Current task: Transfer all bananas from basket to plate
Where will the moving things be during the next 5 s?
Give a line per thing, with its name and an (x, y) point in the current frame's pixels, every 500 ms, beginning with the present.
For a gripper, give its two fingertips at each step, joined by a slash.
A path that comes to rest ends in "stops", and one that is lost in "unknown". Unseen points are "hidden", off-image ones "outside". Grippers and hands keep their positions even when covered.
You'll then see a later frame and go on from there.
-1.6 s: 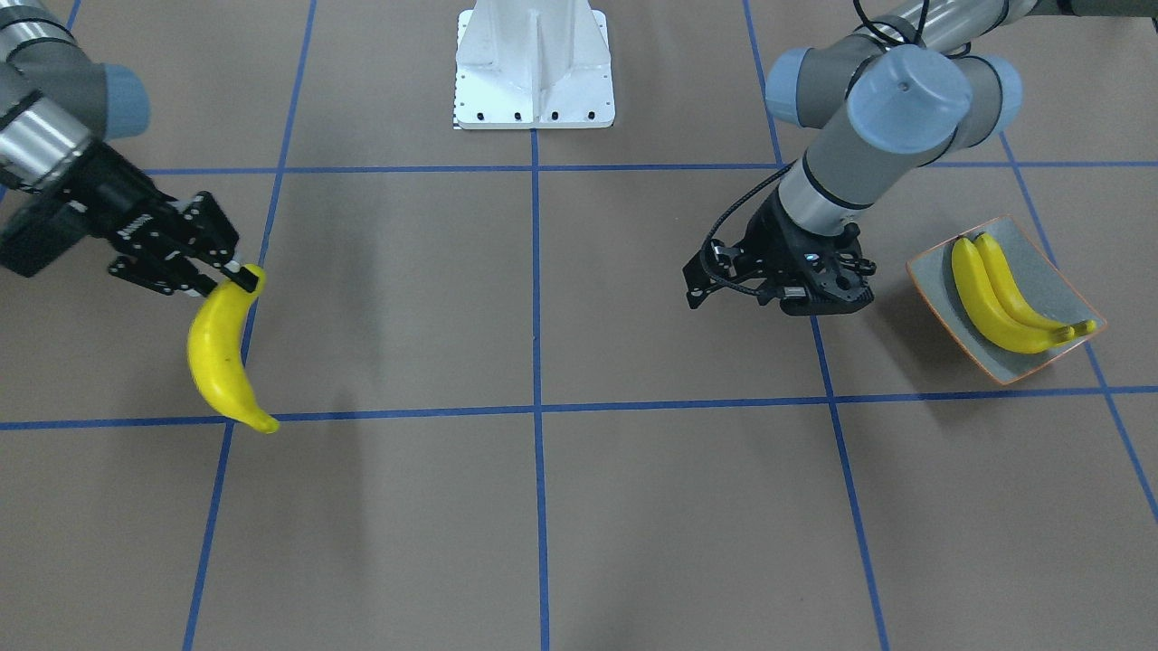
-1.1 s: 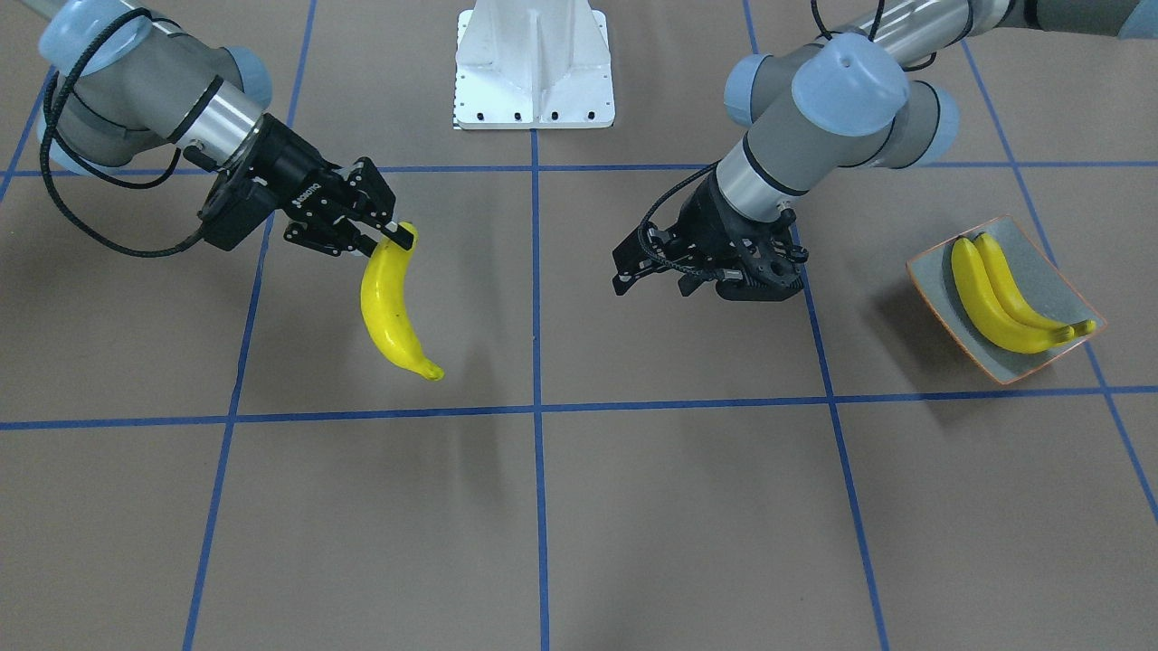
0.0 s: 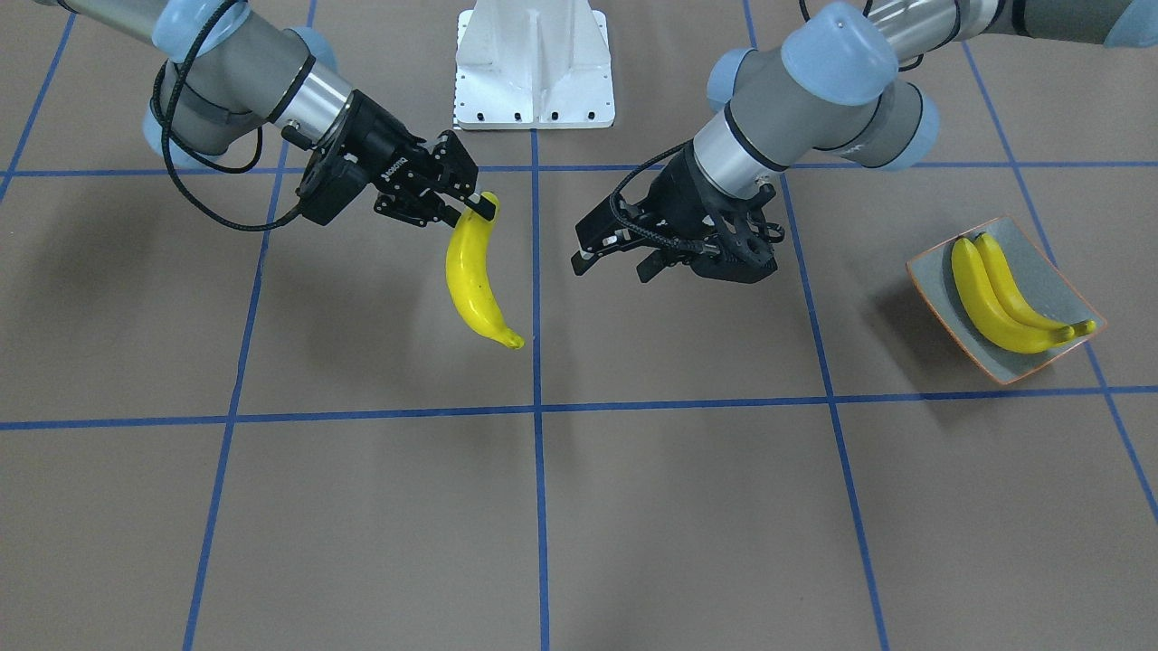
yellow banana: (472, 275) (495, 262) (518, 250) (531, 243) (537, 241) (540, 240) (608, 250) (740, 268) (870, 286) (931, 282) (983, 291)
robot's left gripper: (633, 276)/(573, 269) (602, 270)/(543, 262) (577, 276)/(523, 267) (564, 270)/(510, 262) (542, 260)/(501, 254) (529, 258)/(505, 255) (578, 281)/(556, 280) (731, 319)/(707, 319) (861, 286)/(831, 291) (920, 272)/(889, 279) (961, 288)/(930, 297)
robot's right gripper: (500, 215)/(481, 229) (532, 197)/(513, 212) (543, 188)/(524, 204) (548, 184)/(529, 200) (551, 182)/(532, 198) (551, 174)/(523, 199) (500, 169)/(455, 208) (466, 220)/(419, 250) (455, 252)/(407, 276) stops

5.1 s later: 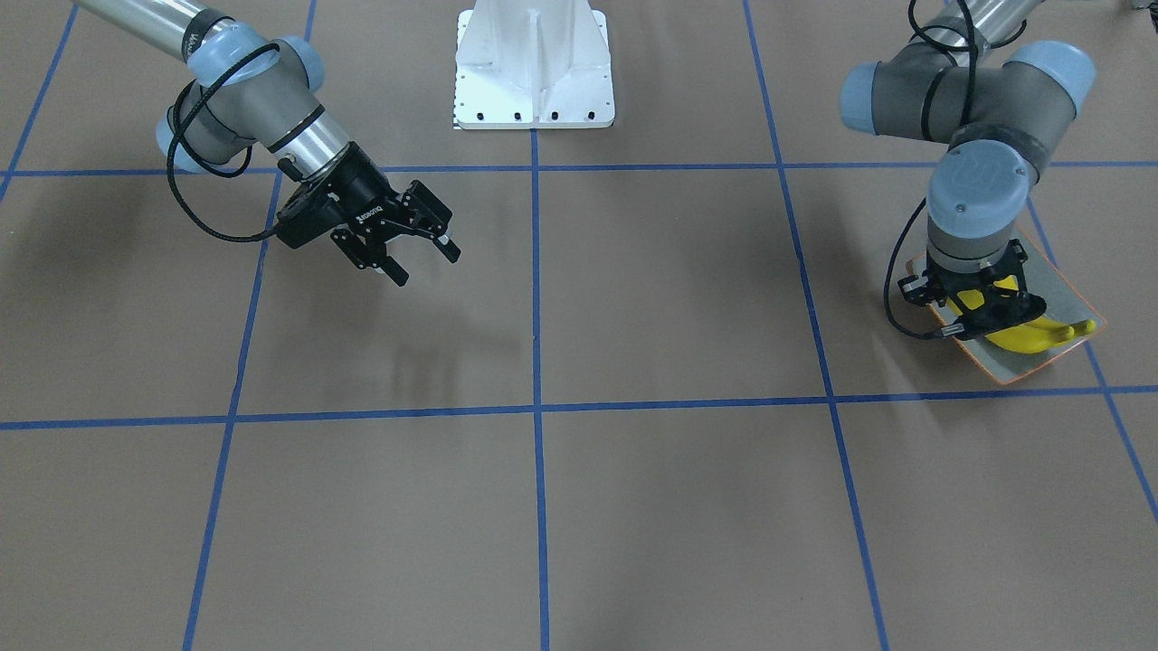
yellow banana: (991, 293) (1001, 297) (1010, 301) (1017, 304) stops
robot's left gripper: (970, 290)/(940, 300) (988, 299)/(958, 309) (993, 301)/(963, 312) (1001, 304)/(971, 315) (1009, 310)/(979, 321) (1010, 314)/(978, 326) (1032, 306)/(963, 332) (1014, 313)/(942, 337) (944, 316)/(873, 330) (919, 317)/(850, 330) (914, 318)/(844, 331)
robot's right gripper: (456, 261)/(408, 282) (456, 261)/(408, 282) (457, 260)/(409, 282) (457, 261)/(409, 283) (457, 262)/(409, 284) (457, 261)/(409, 283) (458, 260)/(410, 282) (444, 263)/(395, 285) (295, 294)/(240, 311) (73, 297)/(6, 302) outside

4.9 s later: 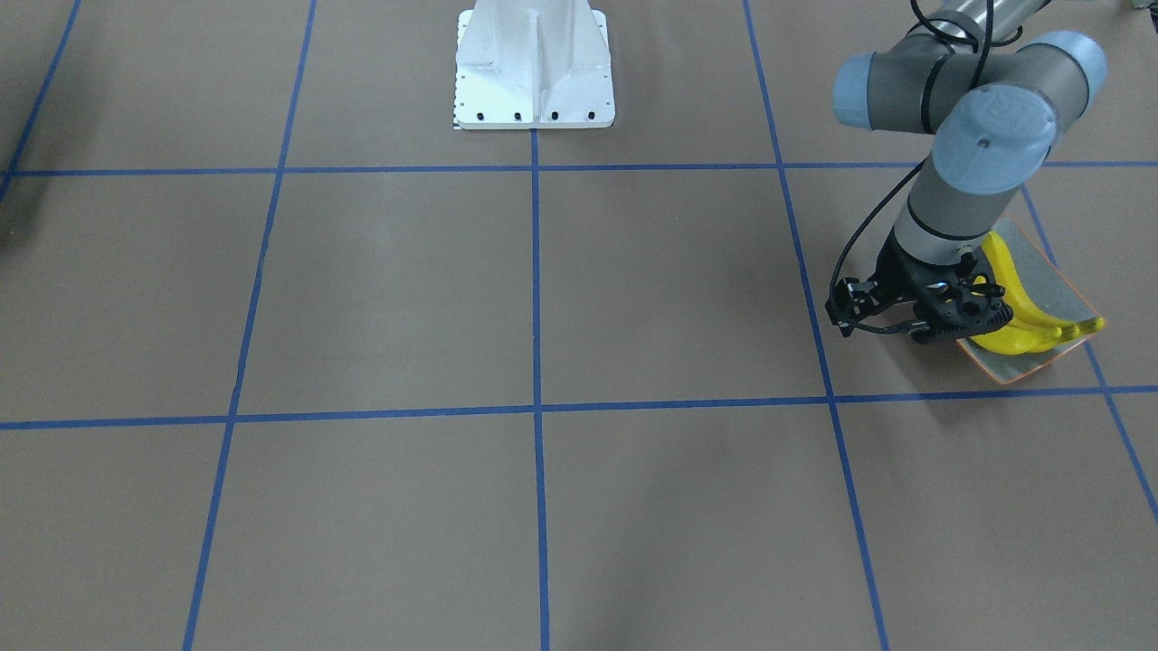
yellow banana: hidden hidden hidden hidden hidden hidden hidden hidden (123, 385) (289, 356) (407, 330)
robot's left gripper: (914, 318)/(844, 331) (913, 318)/(844, 331) (911, 318)/(843, 332) (910, 318)/(842, 332) (906, 317)/(838, 331) (874, 325)/(809, 336) (831, 341)/(767, 343) (727, 334)/(664, 327) (629, 313)/(569, 293) (545, 273)/(486, 240) (503, 251)/(445, 214)
robot's right gripper: outside outside outside outside outside outside outside outside (176, 385)/(154, 393) (346, 355)/(323, 362) (429, 318)/(407, 326)

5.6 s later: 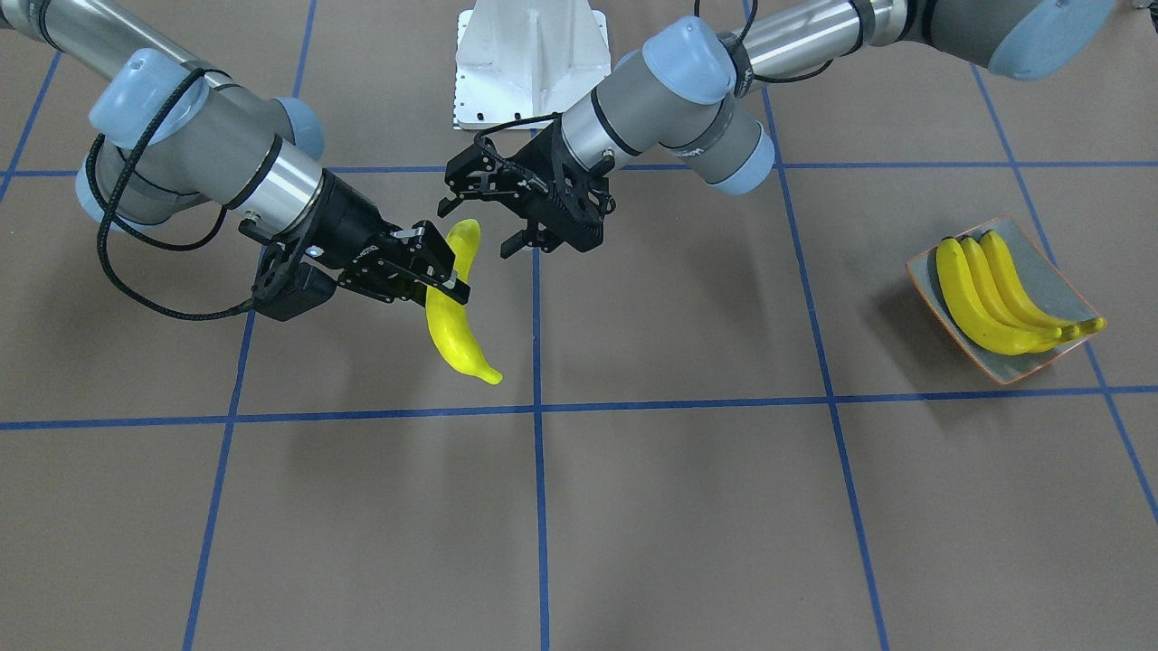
yellow banana: (454, 304) (462, 295) (470, 286) (487, 287) (512, 297) (585, 311) (755, 324) (918, 308) (1009, 299) (1049, 294) (1090, 288)
robot's left gripper: (499, 253)/(441, 214) (494, 251)/(437, 212) (489, 251)/(436, 214) (470, 246)/(445, 229) (477, 249)/(453, 234) (573, 280)/(549, 272) (734, 289)/(707, 285) (901, 261)/(871, 263) (1011, 234)/(980, 238) (1068, 235)/(1036, 240) (1095, 233)/(1064, 239)
robot's right gripper: (466, 298)/(443, 307) (476, 281)/(453, 291) (483, 272)/(461, 282) (486, 266)/(464, 276) (478, 228)/(428, 258) (429, 265)/(380, 290) (412, 291)/(363, 309) (415, 294)/(366, 309) stops

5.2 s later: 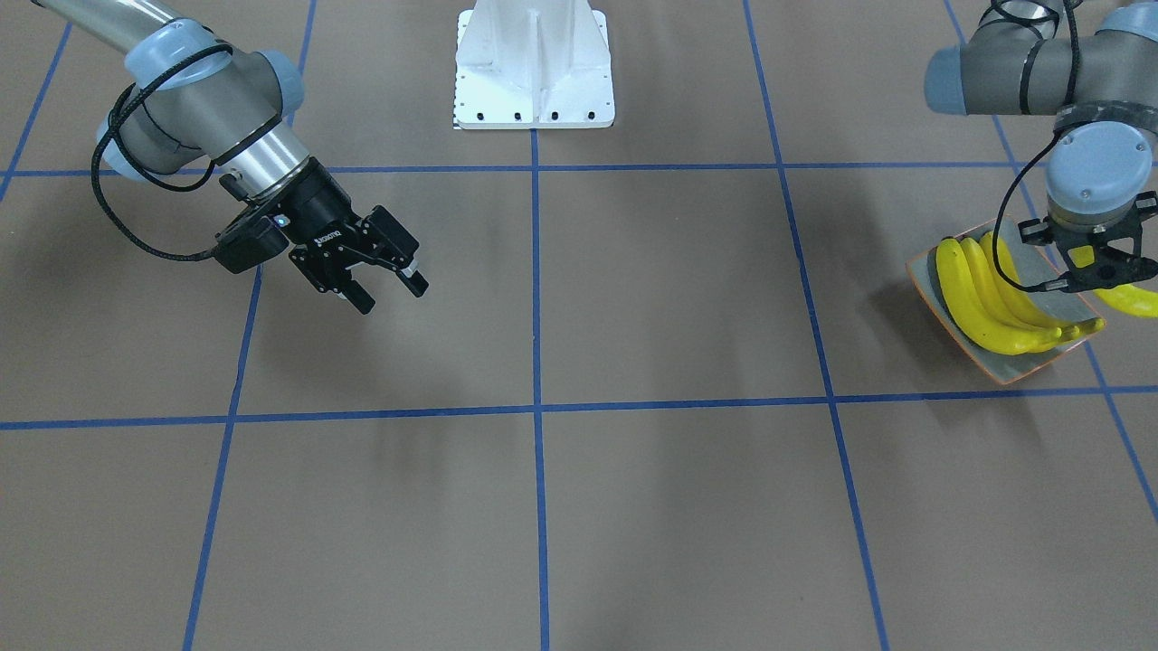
yellow banana: (1107, 286) (1102, 291) (1087, 295) (1070, 298) (1061, 295) (1052, 291) stops
robot's left gripper: (1098, 231)/(1066, 237) (1095, 235)/(1065, 241) (1089, 245)/(1058, 251) (1071, 247)/(1042, 252) (1062, 246)/(1032, 251) (1080, 241)/(1009, 252) (1073, 213)/(994, 224) (975, 204)/(895, 210) (922, 213)/(840, 214) (976, 256)/(893, 244) (1090, 296)/(1009, 281)
robot's right gripper: (422, 294)/(373, 310) (422, 295)/(373, 310) (424, 294)/(375, 310) (425, 294)/(376, 309) (426, 293)/(377, 309) (429, 293)/(380, 309) (431, 291)/(382, 307) (410, 303)/(360, 318) (292, 349)/(227, 363) (83, 350)/(6, 366) outside

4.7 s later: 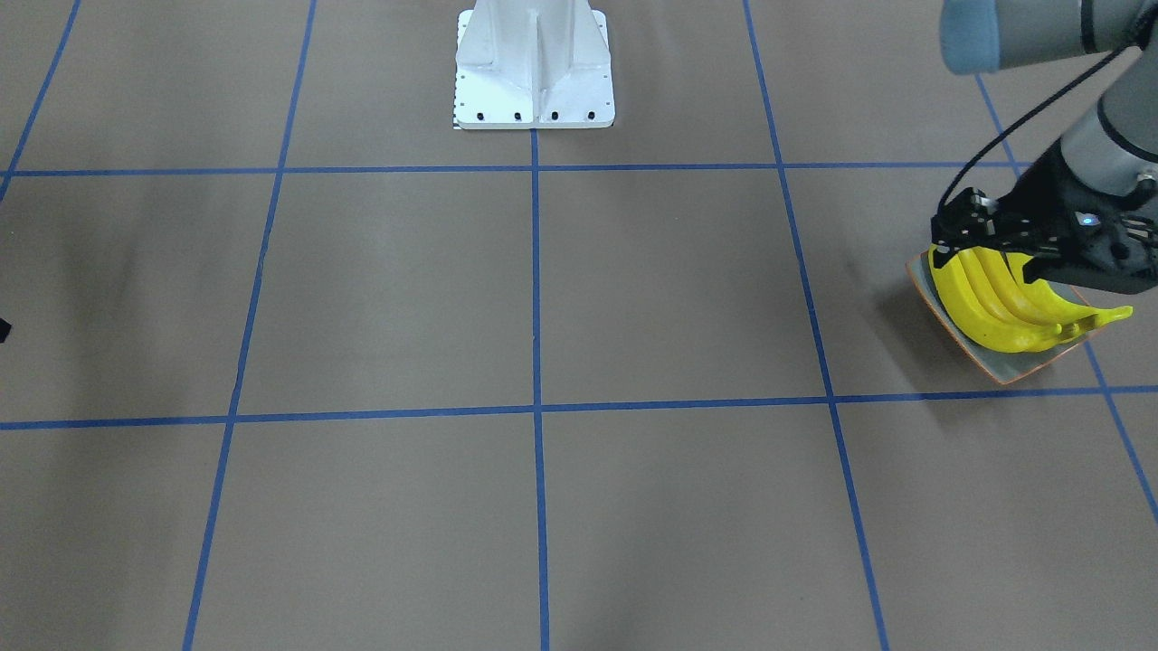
robot's left gripper: (1014, 274)/(932, 260) (1117, 298)/(1039, 285) (1153, 291)/(1081, 282) (1156, 282)/(1087, 276) (1156, 274)/(1088, 270) (1155, 269)/(1086, 265) stops
robot's right gripper: (13, 337)/outside outside outside outside outside outside outside stops

